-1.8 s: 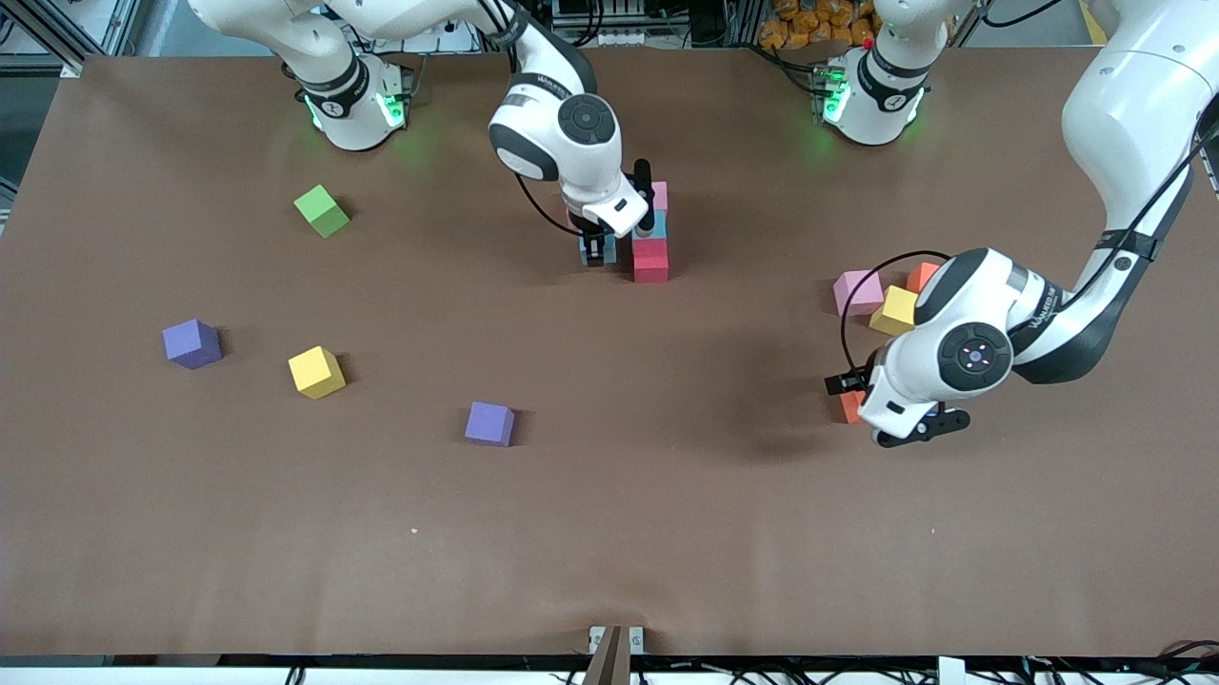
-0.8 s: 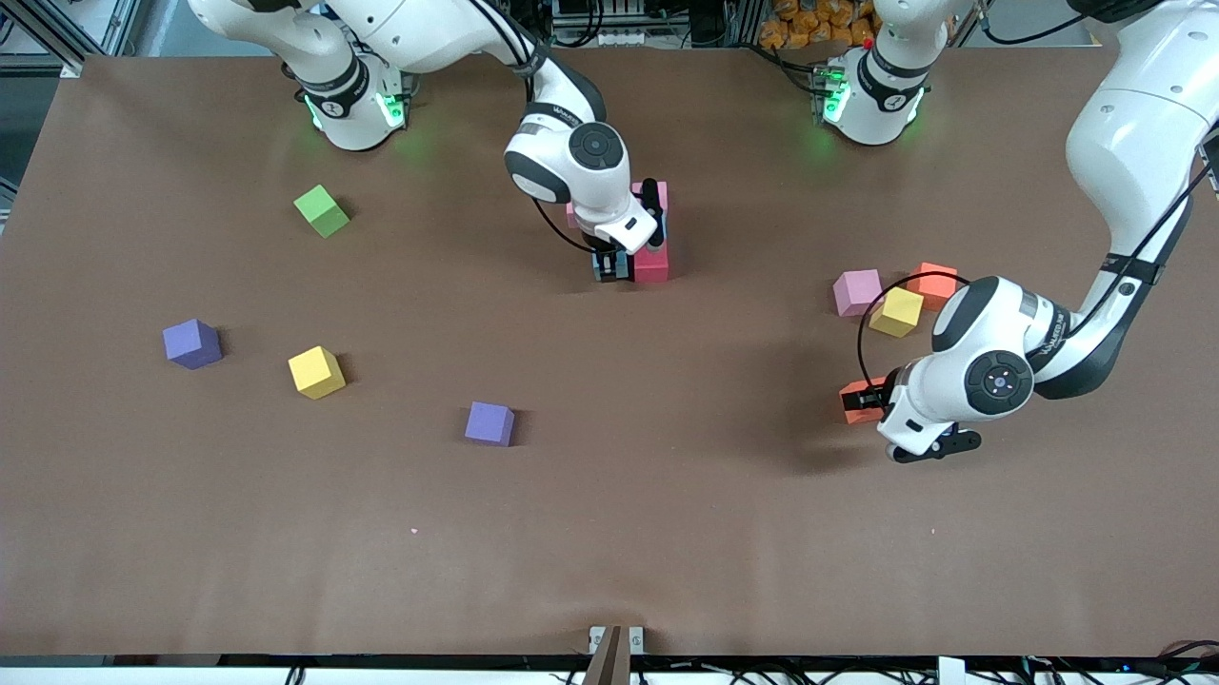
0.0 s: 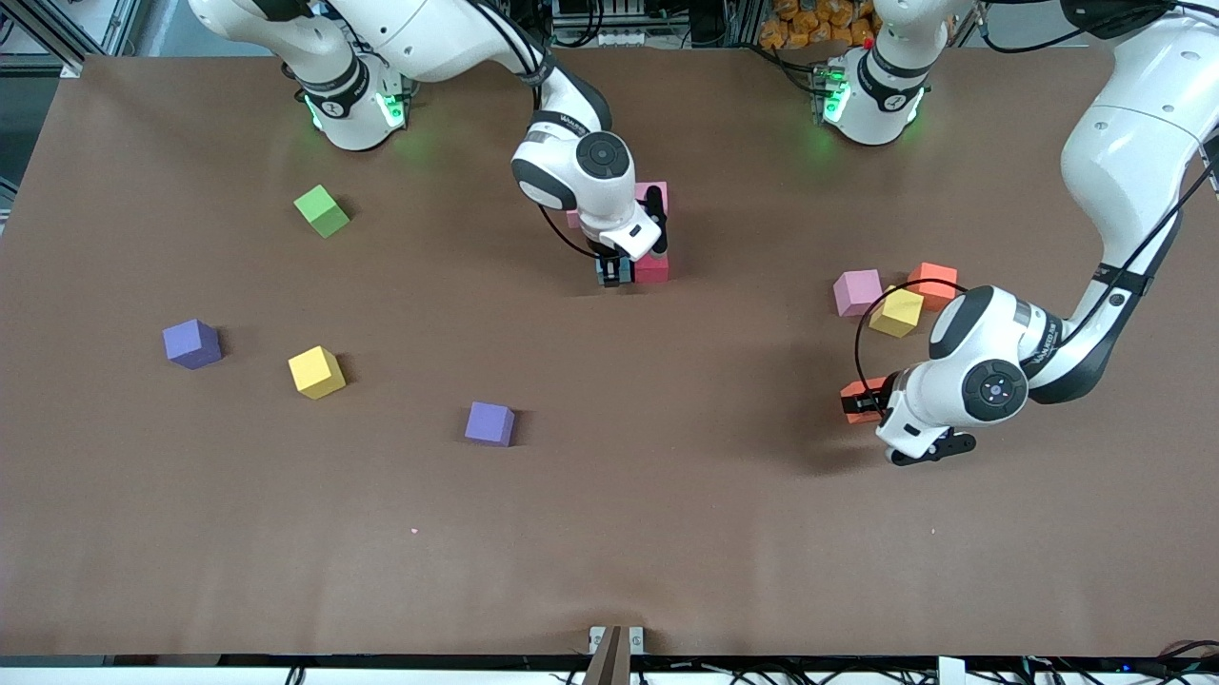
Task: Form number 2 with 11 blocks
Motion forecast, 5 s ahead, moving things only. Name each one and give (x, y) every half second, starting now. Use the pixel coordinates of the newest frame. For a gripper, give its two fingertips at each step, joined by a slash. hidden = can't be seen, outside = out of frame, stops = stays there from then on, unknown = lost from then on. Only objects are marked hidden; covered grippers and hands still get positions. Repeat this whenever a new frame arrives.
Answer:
orange block: (863, 401) (866, 403) (868, 415) (877, 418) (835, 380) (785, 336) (736, 291) (668, 267) (611, 256) (580, 260) (577, 265)
robot's left gripper: (853, 403)/(899, 392) (859, 404)/(889, 397) (858, 416)/(888, 408) (872, 426)/(899, 412) (841, 387)/(863, 362) (779, 347)/(795, 317) (734, 307)/(745, 275) (655, 278)/(657, 245) (609, 274)/(605, 243) (575, 271)/(573, 243) (571, 277)/(567, 250)
robot's right gripper: (611, 281)/(608, 254) (612, 279)/(610, 252) (613, 279)/(612, 252) (616, 278)/(615, 251) (618, 284)/(616, 243) (611, 287)/(610, 243) (563, 317)/(572, 269) (472, 379)/(504, 333) (453, 391)/(506, 369) (438, 417)/(491, 418) (455, 420)/(503, 433)

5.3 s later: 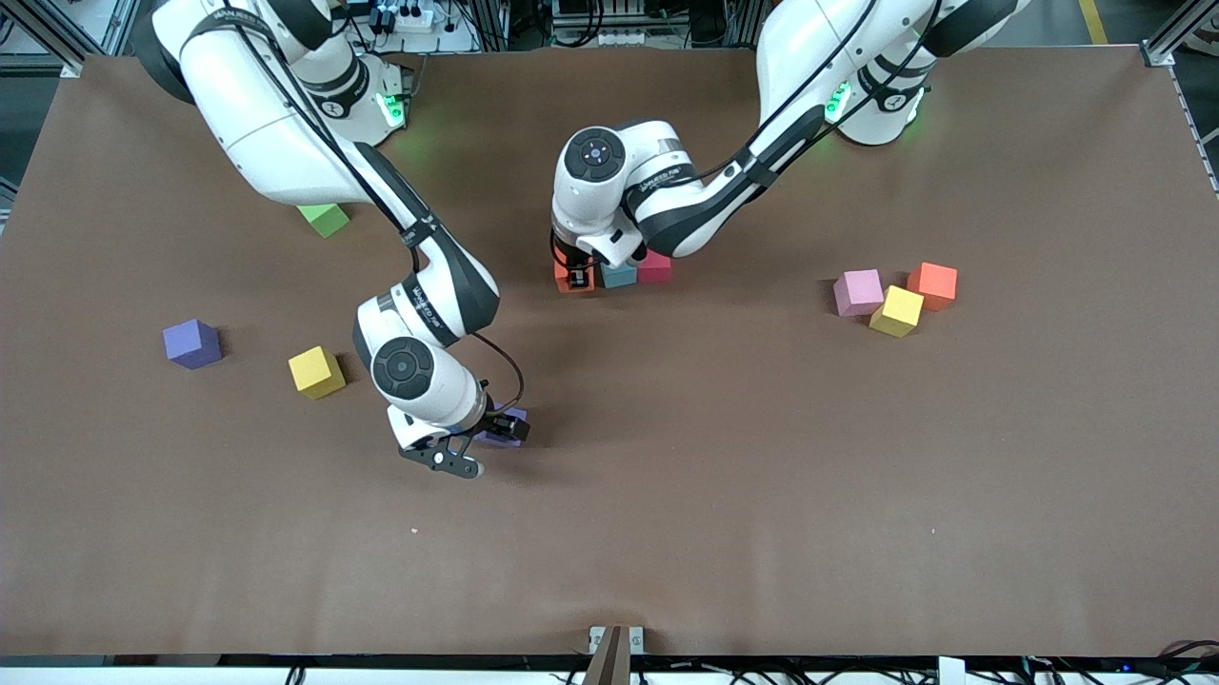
robot's right gripper: (467, 420)/(515, 435) (460, 428)/(507, 444) (466, 421)/(510, 445) (463, 417)/(507, 439) (463, 416)/(506, 437) (470, 421)/(498, 433) stops

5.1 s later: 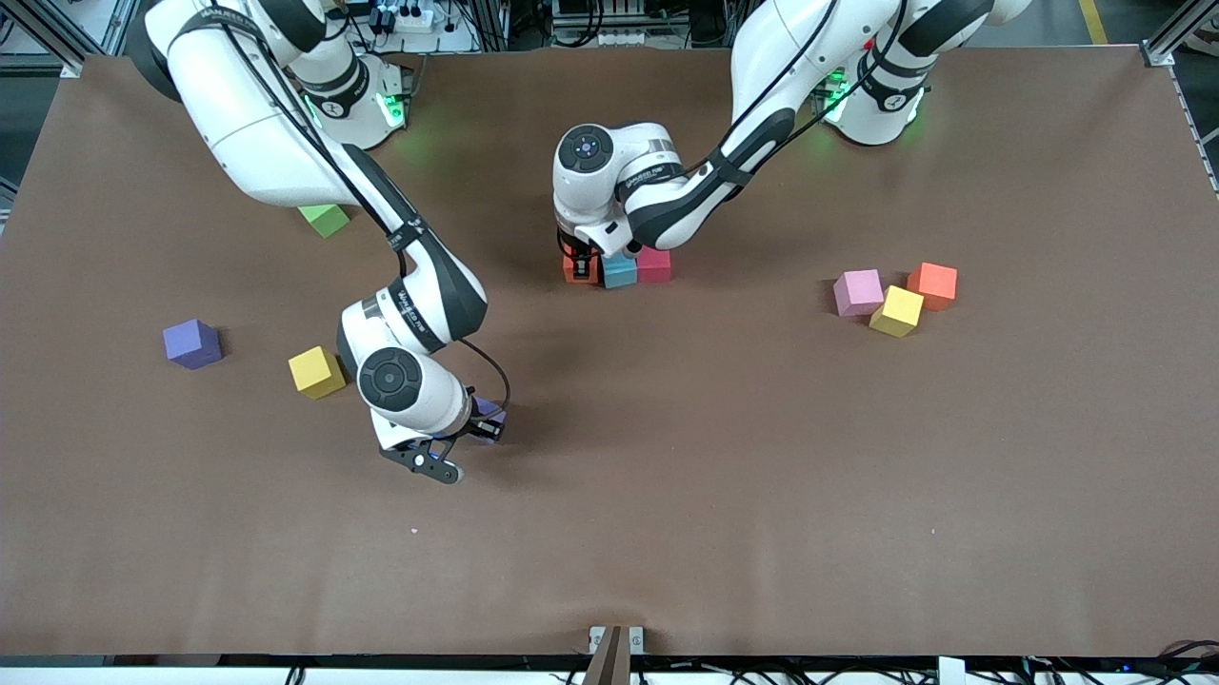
purple block: (482, 421) (483, 420) (484, 419) (498, 402) (519, 377) (545, 350) (568, 329) (579, 317) (585, 304) stops
robot's left gripper: (579, 272)/(578, 248) (581, 276)/(580, 247) (583, 283)/(582, 241) (564, 264)/(565, 221) (571, 256)/(576, 212) (594, 256)/(612, 213) (651, 302)/(685, 261) (736, 329)/(785, 294) (844, 330)/(908, 315) (904, 311)/(967, 320) (888, 275)/(937, 305)
robot's right gripper: (462, 421)/(489, 432) (462, 421)/(489, 432) (462, 421)/(489, 432) (468, 417)/(496, 427) (496, 382)/(526, 389) (528, 345)/(558, 349) (545, 333)/(574, 335) (559, 318)/(587, 317) (569, 309)/(596, 308) stops

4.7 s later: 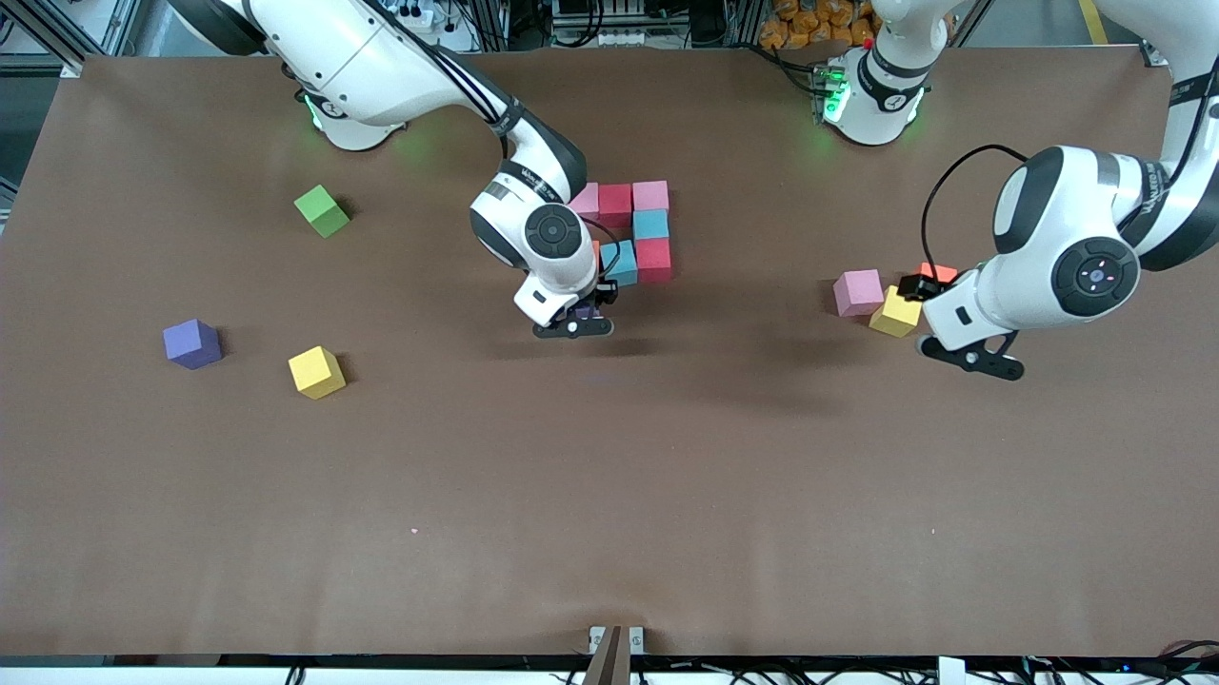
yellow block: (316, 371) (316, 371) (316, 371) (316, 371) (316, 371) (316, 371) (316, 371) (316, 371) (330, 373) (347, 374) (436, 358)
pink block: (859, 293) (859, 293) (859, 293) (859, 293) (859, 293) (859, 293) (859, 293) (859, 293) (859, 294) (859, 295) (838, 314)
robot's left gripper: (909, 297)/(968, 313) (874, 271)/(920, 304) (854, 261)/(894, 297) (861, 270)/(886, 314) (853, 270)/(870, 315) (850, 267)/(865, 312) (851, 266)/(862, 311) (855, 265)/(864, 310) (854, 267)/(864, 311) (851, 274)/(857, 312) (842, 295)/(851, 323)
robot's right gripper: (566, 307)/(594, 306) (566, 307)/(594, 305) (555, 306)/(603, 303) (488, 328)/(542, 327) (360, 381)/(414, 368) (274, 404)/(328, 383) (291, 398)/(340, 375) (282, 395)/(329, 372) (299, 392)/(328, 377) (335, 398)/(362, 385) (406, 381)/(435, 371)

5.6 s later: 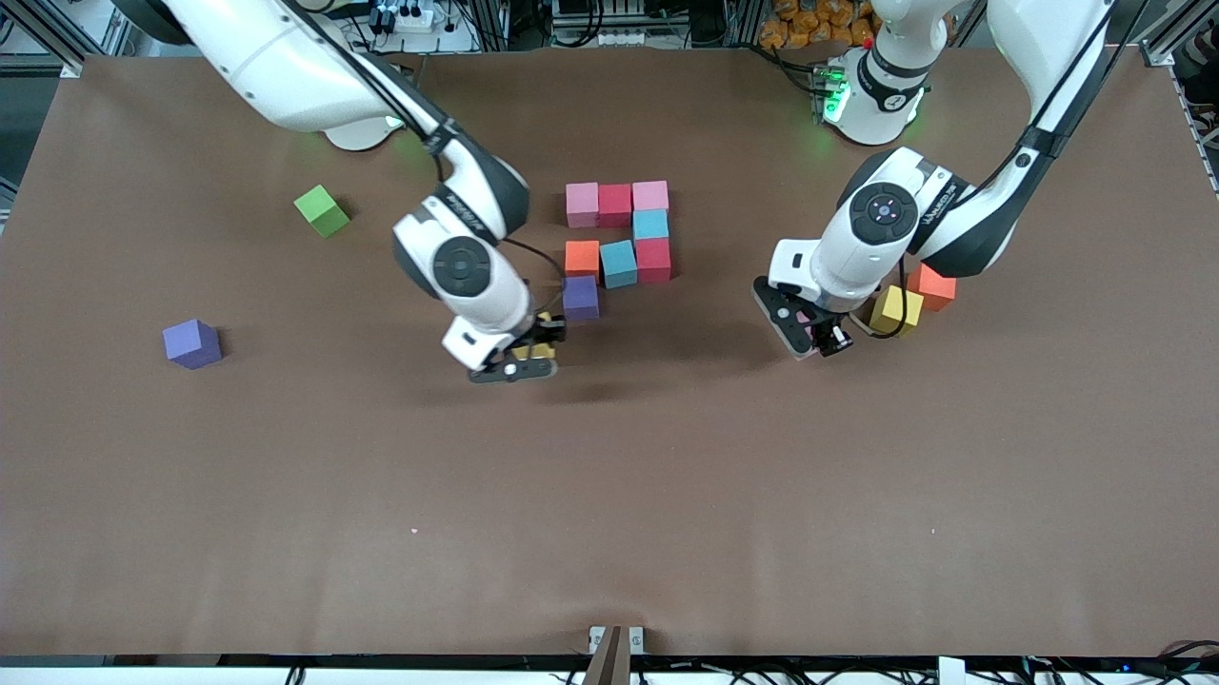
yellow block: (535, 339) (557, 342) (577, 344) stops
pink block: (815, 335) (842, 334) (867, 331) (843, 300) (819, 268) (795, 246) (770, 225) (740, 218) (701, 238) (656, 273) (624, 303)
robot's left gripper: (793, 319)/(812, 347) (821, 318)/(846, 345) (839, 318)/(870, 340) (835, 294)/(873, 309) (807, 264)/(848, 269) (774, 244)/(815, 239) (761, 234)/(800, 223) (742, 230)/(774, 207) (699, 262)/(716, 230) (659, 297)/(664, 265) (622, 320)/(623, 290)
robot's right gripper: (517, 348)/(546, 345) (551, 349)/(579, 348) (561, 348)/(589, 348) (563, 345)/(591, 346) (565, 343)/(593, 343) (560, 343)/(598, 343) (553, 353)/(604, 354) (478, 379)/(534, 381) (346, 415)/(405, 421) (298, 416)/(360, 423) (250, 401)/(313, 402)

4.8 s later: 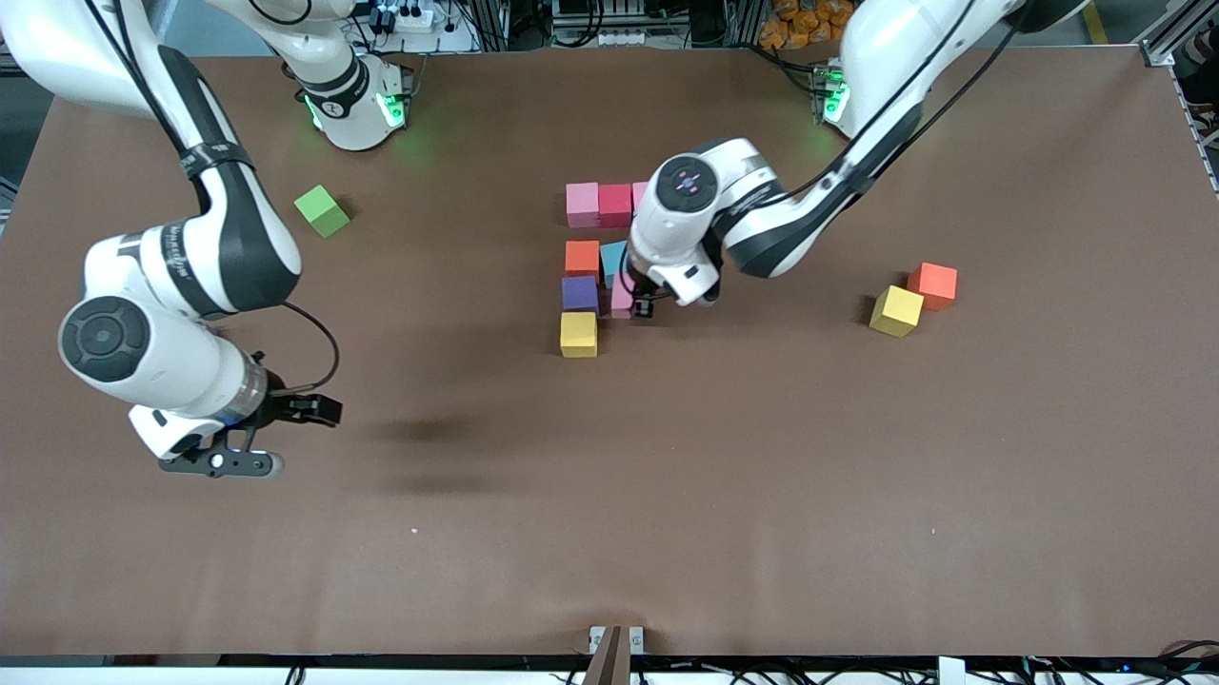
pink block: (630, 295) (615, 312) (618, 318) (622, 332) (619, 332) stops
robot's left gripper: (636, 311)/(638, 281) (621, 326)/(622, 296) (624, 330)/(624, 301) (627, 345)/(625, 317) (623, 345)/(622, 317) (616, 341)/(615, 313) (618, 351)/(618, 306) (600, 346)/(598, 300) (621, 325)/(625, 276) (689, 283)/(729, 242) (785, 260)/(842, 244)
robot's right gripper: (268, 418)/(331, 421) (217, 364)/(279, 362) (166, 302)/(236, 299) (82, 284)/(160, 279) (40, 256)/(125, 250) (23, 250)/(109, 246) (12, 245)/(98, 242) (27, 235)/(112, 230) (38, 237)/(122, 230) (49, 239)/(133, 231) (41, 231)/(127, 223)

